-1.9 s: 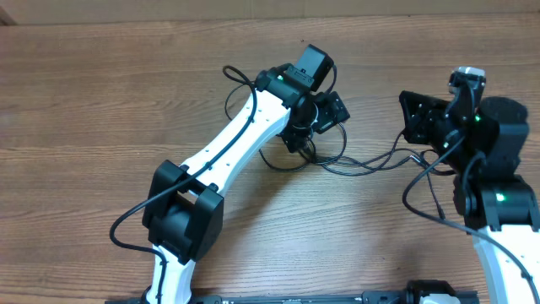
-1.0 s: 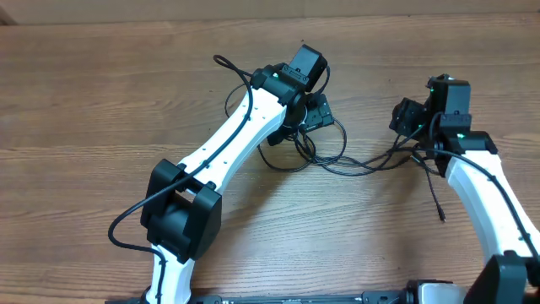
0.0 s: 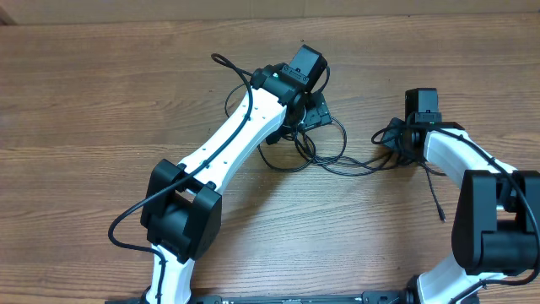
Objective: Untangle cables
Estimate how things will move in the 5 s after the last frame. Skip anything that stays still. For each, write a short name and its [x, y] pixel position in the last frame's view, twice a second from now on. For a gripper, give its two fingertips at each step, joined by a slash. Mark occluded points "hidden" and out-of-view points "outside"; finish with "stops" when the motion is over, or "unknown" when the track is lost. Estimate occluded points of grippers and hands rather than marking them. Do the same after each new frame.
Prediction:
thick black cable with silver plugs: [348, 155] [348, 155] [346, 155] [351, 134] [359, 122] [363, 122] [368, 120] [382, 121] [395, 121] [406, 136] [408, 138]
thin kinked black cable: [339, 149] [339, 149] [340, 149] [341, 147] [342, 147] [342, 147] [341, 147] [345, 145] [349, 144] [348, 140] [348, 139]
short black cable: [310, 144] [310, 144] [310, 144] [314, 142] [316, 142] [316, 142] [314, 139] [312, 135] [311, 132] stops
robot's left gripper: [280, 135]/[318, 121] [280, 136]/[318, 121] [280, 135]/[320, 125] [295, 141]/[335, 134] [308, 153]/[344, 138] [318, 165]/[354, 148] [316, 175]/[349, 158] [280, 153]/[307, 130] [257, 153]/[283, 134] [234, 156]/[262, 139] [251, 143]/[285, 127]
robot's right gripper: [393, 139]/[400, 142] [388, 138]/[397, 143] [381, 140]/[381, 140] [376, 96]/[376, 96] [395, 76]/[395, 76] [399, 75]/[399, 75] [403, 74]/[403, 74] [440, 69]/[440, 69] [528, 71]/[528, 71] outside outside

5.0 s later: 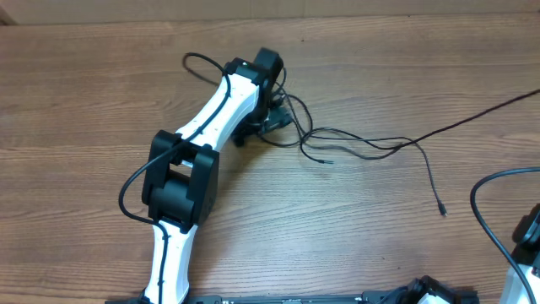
thick black cable with silver plugs: [408, 138] [413, 136] [415, 136] [413, 135] [413, 139] [410, 154] [397, 158] [375, 154] [359, 152] [350, 154] [343, 158]
thin kinked black cable: [348, 139] [348, 139] [348, 139] [348, 139] [347, 138] [345, 134] [335, 121] [329, 115] [326, 119] stops
robot's left gripper: [251, 143]/[285, 127] [300, 118]/[332, 104] [361, 145]/[390, 129] [358, 167]/[389, 148] [369, 169]/[380, 161] [371, 155]/[371, 155] [366, 121]/[366, 121] [350, 118]/[350, 118] [344, 137]/[344, 137] [345, 135]/[345, 136] [337, 132]/[337, 132]
robot's right gripper: outside outside outside [532, 55]/[532, 55] [528, 59]/[528, 59] [493, 98]/[493, 98] [446, 112]/[446, 112] [415, 117]/[415, 117] [379, 106]/[379, 106] [363, 106]/[365, 110] [364, 103]/[370, 114]

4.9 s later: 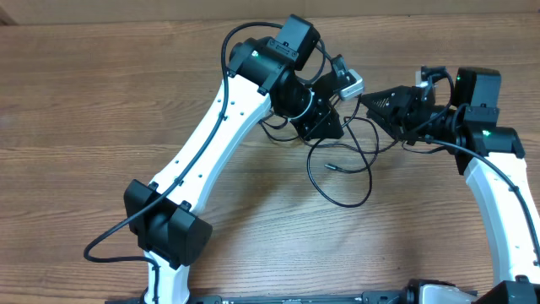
robot's left gripper: [340, 134]/[340, 134] [331, 127]/[331, 127] [330, 126]/[330, 127] [331, 128]/[331, 128] [330, 129]/[330, 129] [330, 128]/[330, 128] [330, 139]/[330, 139] [334, 141]/[334, 141] [335, 141]/[335, 141] [334, 140]/[335, 140] [328, 138]/[328, 138]
robot's right gripper: [362, 101]/[368, 111] [369, 116]/[385, 143] [358, 116]/[368, 148] [349, 108]/[355, 134] [353, 106]/[354, 113] [354, 103]/[360, 135] [352, 101]/[352, 137] [347, 90]/[344, 125] [335, 104]/[334, 121] [331, 108]/[330, 124] [333, 107]/[333, 127]

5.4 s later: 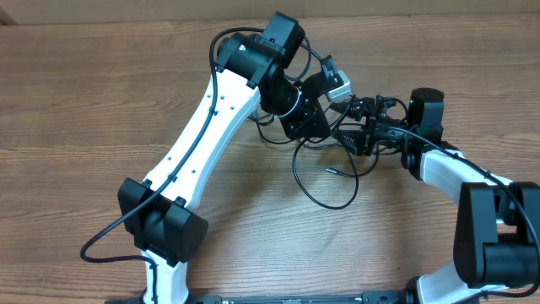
thick black cable with silver plugs: [334, 159] [332, 157] [334, 154] [336, 151] [335, 147] [338, 143] [343, 142] [346, 143] [346, 138] [361, 128] [398, 117]
robot's left gripper: [328, 134]/[328, 134] [323, 130]/[323, 131] [325, 122]/[325, 122] [326, 119]/[326, 119] [316, 114]/[316, 114] [319, 99]/[319, 99] [328, 112]/[328, 112] [339, 123]/[339, 123] [336, 122]/[336, 122] [311, 108]/[341, 129] [308, 106]/[338, 128]
robot's right gripper: [331, 109]/[330, 130] [330, 107]/[330, 132] [330, 106]/[331, 133] [330, 106]/[337, 126] [331, 105]/[339, 124] [330, 105]/[338, 124] [332, 97]/[340, 113] [336, 91]/[346, 96] [341, 93]/[341, 93] [369, 87]/[369, 87] [410, 90]/[410, 90]

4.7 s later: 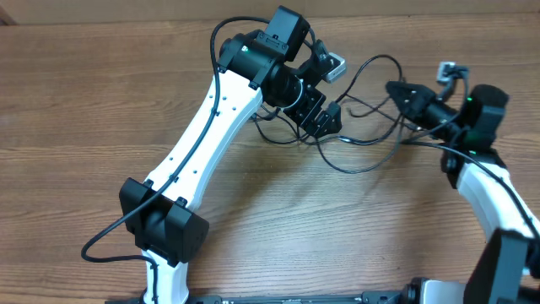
thick black cable with silver plugs: [371, 122] [415, 114] [496, 102] [524, 140] [507, 141] [504, 144] [502, 146] [499, 149] stops
robot's left gripper: [308, 106]/[339, 129] [308, 105]/[338, 128] [307, 105]/[338, 128] [307, 105]/[338, 128] [308, 103]/[339, 125] [309, 101]/[340, 124] [310, 94]/[340, 118] [265, 70]/[307, 82] [240, 97]/[274, 86] [253, 112]/[278, 97] [276, 122]/[284, 118]
robot's right gripper: [388, 85]/[388, 85] [439, 76]/[439, 76] outside outside outside outside outside outside [469, 97]/[510, 120] [440, 111]/[477, 132] [431, 111]/[464, 131]

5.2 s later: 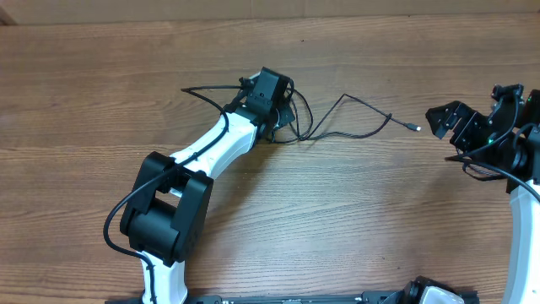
thin kinked black cable: [327, 117] [327, 117] [327, 117] [327, 116] [324, 109] [328, 106] [350, 111] [366, 103] [334, 61] [301, 82] [239, 102]
short black cable: [309, 122] [309, 122] [309, 122] [308, 123] [303, 115] [287, 102] [307, 100] [331, 99] [268, 70] [214, 63] [194, 72]
robot's left gripper: [277, 115]/[278, 115] [278, 84]/[278, 84] [259, 93]/[287, 85] [264, 112]/[277, 106] [278, 91]/[278, 91] [295, 41]/[295, 41] [342, 44]/[342, 44] [358, 45]/[358, 45] outside outside outside
robot's right gripper: [429, 114]/[462, 135] [425, 119]/[457, 140] [423, 121]/[455, 142] [420, 123]/[451, 145] [420, 124]/[451, 146] [415, 121]/[444, 143] [395, 108]/[418, 124] [354, 91]/[383, 107] [377, 107]/[410, 129] [375, 119]/[408, 140] [352, 116]/[383, 134]

